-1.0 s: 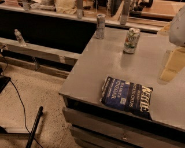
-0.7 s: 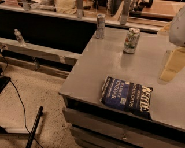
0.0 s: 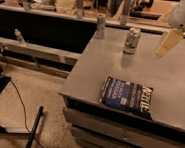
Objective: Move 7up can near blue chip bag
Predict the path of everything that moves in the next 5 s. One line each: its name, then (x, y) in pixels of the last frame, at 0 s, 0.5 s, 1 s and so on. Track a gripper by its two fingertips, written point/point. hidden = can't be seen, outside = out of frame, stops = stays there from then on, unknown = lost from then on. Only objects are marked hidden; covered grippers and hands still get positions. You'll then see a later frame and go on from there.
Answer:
robot gripper with yellow fingers: (156, 57)/(159, 21) (148, 47)/(155, 19) (142, 41)/(152, 17) (141, 41)/(152, 19) (136, 44)/(150, 25) (132, 46)/(146, 29) (127, 49)/(142, 33) (125, 50)/(139, 33) (124, 50)/(137, 32) (122, 46)/(130, 35) (124, 42)/(129, 34)

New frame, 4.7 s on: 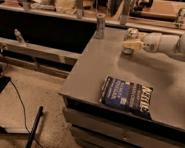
7up can: (130, 41) (131, 39) (134, 41) (138, 46) (142, 50) (141, 53) (138, 59) (136, 63) (134, 62) (133, 66) (133, 66)
robot gripper with yellow fingers: (123, 44)/(128, 36) (124, 41)/(129, 33) (127, 44)/(132, 35) (130, 48)/(135, 38) (134, 53)/(139, 41) (133, 57)/(138, 45) (131, 63)/(137, 50) (129, 67)/(135, 53) (127, 67)/(135, 51) (128, 74)/(132, 50) (138, 76)/(143, 41)

